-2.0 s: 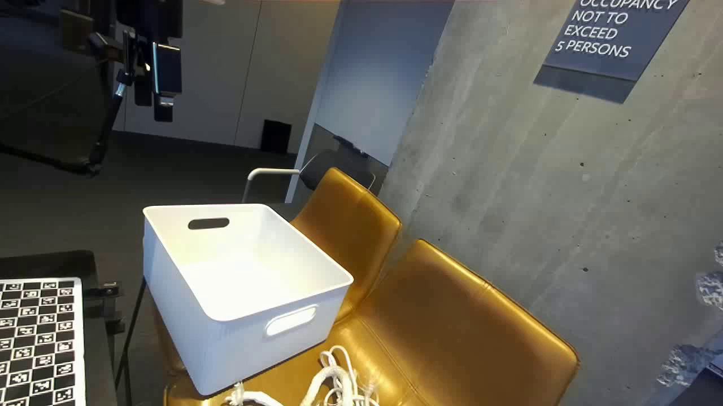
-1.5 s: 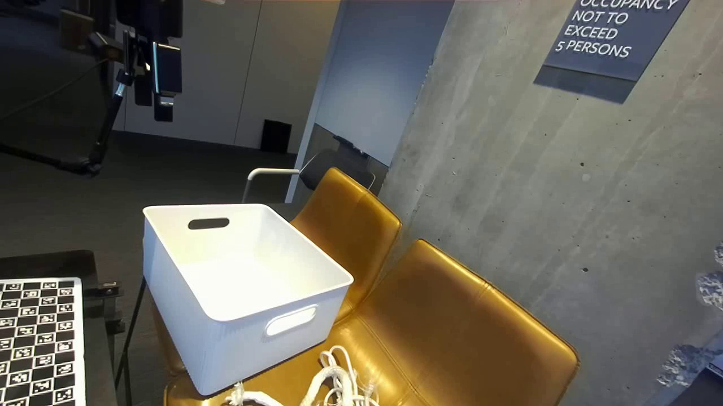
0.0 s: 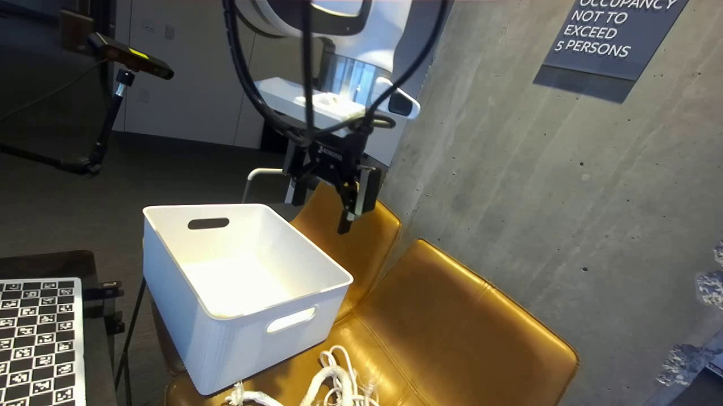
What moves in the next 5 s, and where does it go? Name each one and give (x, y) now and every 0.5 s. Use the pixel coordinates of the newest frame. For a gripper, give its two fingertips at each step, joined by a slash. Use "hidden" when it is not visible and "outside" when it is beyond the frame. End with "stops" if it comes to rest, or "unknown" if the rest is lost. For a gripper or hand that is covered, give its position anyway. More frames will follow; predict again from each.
thick twisted white rope: (307, 392) (307, 392) (307, 392) (307, 392) (307, 392) (307, 392) (310, 390) (331, 376) (352, 361) (369, 331) (381, 217)
long thick white rope: (345, 397) (345, 397) (345, 397) (345, 397) (345, 397) (345, 397) (344, 396) (338, 391) (333, 385) (328, 380) (325, 381)
gripper: (341, 231)/(299, 206) (366, 284)/(319, 259) (386, 328)/(334, 308) (387, 370)/(334, 358) (371, 388)/(322, 379) (367, 404)/(325, 398) (357, 402)/(341, 400) (360, 392)/(354, 392) (376, 366)/(370, 366) (396, 287)/(390, 287) (413, 160)/(407, 160)

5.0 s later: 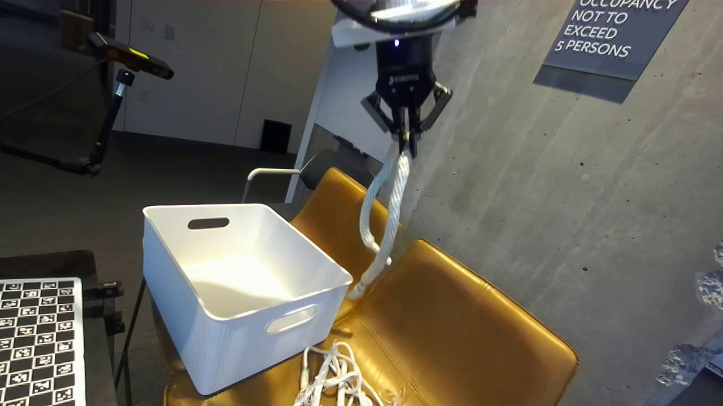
thick twisted white rope: (381, 217) (352, 96) (325, 117) (298, 147) (271, 178) (237, 290) (241, 290) stops
gripper: (413, 160)/(407, 160) (382, 19)/(376, 21) (311, 44)/(306, 44) (270, 96)/(266, 95) (288, 121)/(284, 120) (288, 146)/(269, 142) (317, 176)/(272, 167) (368, 266)/(307, 248) (383, 327)/(321, 309) (376, 392)/(314, 383) outside

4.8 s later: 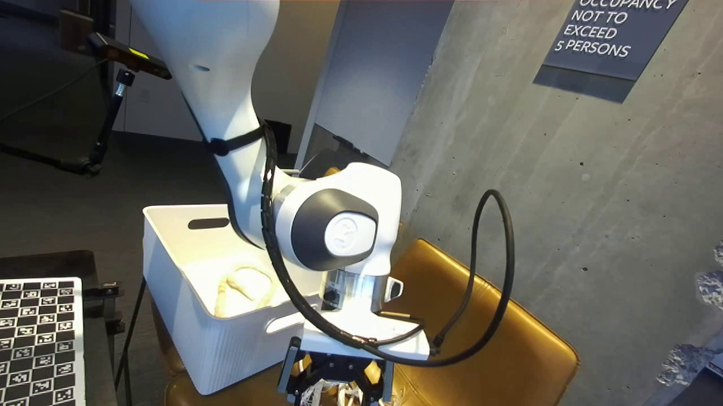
long thick white rope: (325, 381) hidden hidden hidden hidden hidden hidden (388, 275) (368, 167) (311, 99) (262, 110)
gripper: outside outside outside outside outside outside (383, 324)/(378, 324) (387, 196)/(382, 196) (380, 64)/(375, 65) outside outside

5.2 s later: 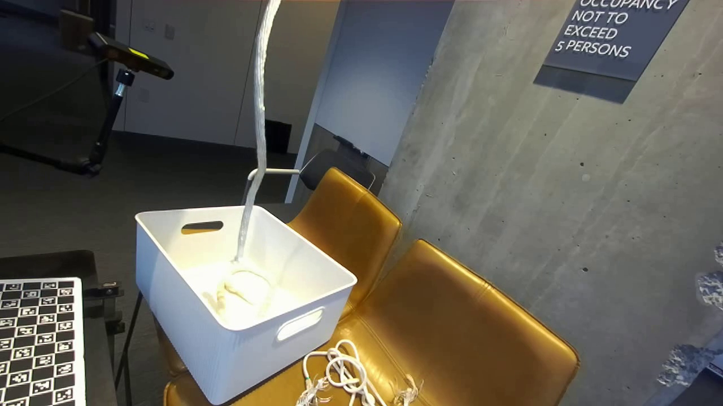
white plastic bin: (239, 298) (239, 298) (239, 298) (239, 298) (239, 298) (239, 298) (239, 298) (239, 298) (235, 293) (226, 278) (235, 275)
thick twisted white rope: (245, 295) (245, 295) (245, 295) (245, 295) (245, 295) (245, 295) (245, 295) hidden (239, 291) (227, 276) (237, 272)
long thick white rope: (258, 132) (260, 161) (267, 203) (236, 296) (236, 297) (236, 297) (236, 297) hidden (231, 292) (220, 278) (230, 274)
gripper: outside (288, 88)/(284, 87) (283, 128)/(276, 125) (276, 156)/(247, 145) (273, 224)/(234, 201) (269, 304)/(232, 269) (288, 337)/(251, 302) (279, 362)/(257, 340) (247, 333)/(245, 330) (243, 311)/(241, 309) (255, 304)/(253, 302)

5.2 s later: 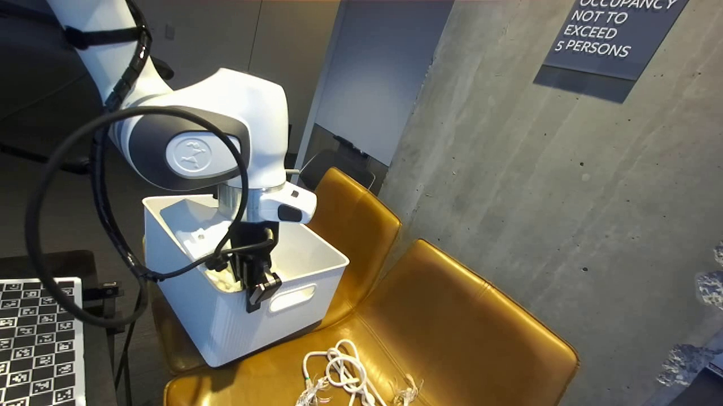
white plastic bin: (238, 274) (251, 270) (262, 260) stops
thick twisted white rope: (241, 271) (252, 266) (263, 258) (264, 257) (264, 257) (264, 257) (264, 257) hidden hidden (264, 257) (264, 257)
long thick white rope: (234, 273) (245, 268) (257, 259) (259, 258) (259, 258) (259, 258) (259, 258) hidden hidden (259, 258) (259, 258)
gripper: (254, 310)/(252, 308) (263, 307)/(262, 305) (274, 292)/(272, 290) (286, 282)/(272, 268) (320, 244)/(292, 226) (333, 337)/(301, 299) outside/(288, 373) outside/(265, 403) outside outside outside

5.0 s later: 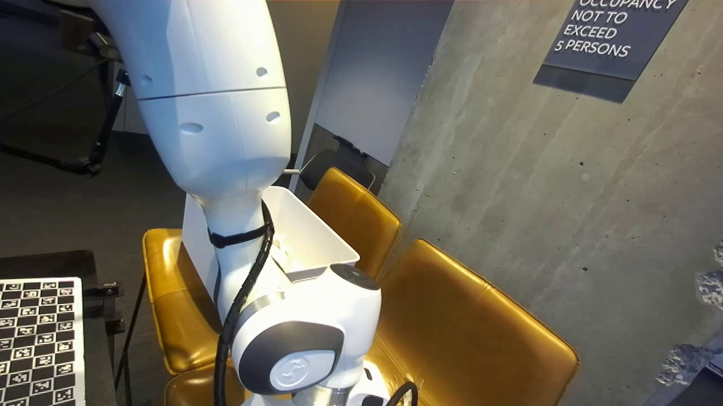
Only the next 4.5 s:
gripper: outside outside (285, 402)/(277, 396) outside/(258, 404) outside/(240, 390) outside/(238, 387) outside/(249, 405) outside outside outside

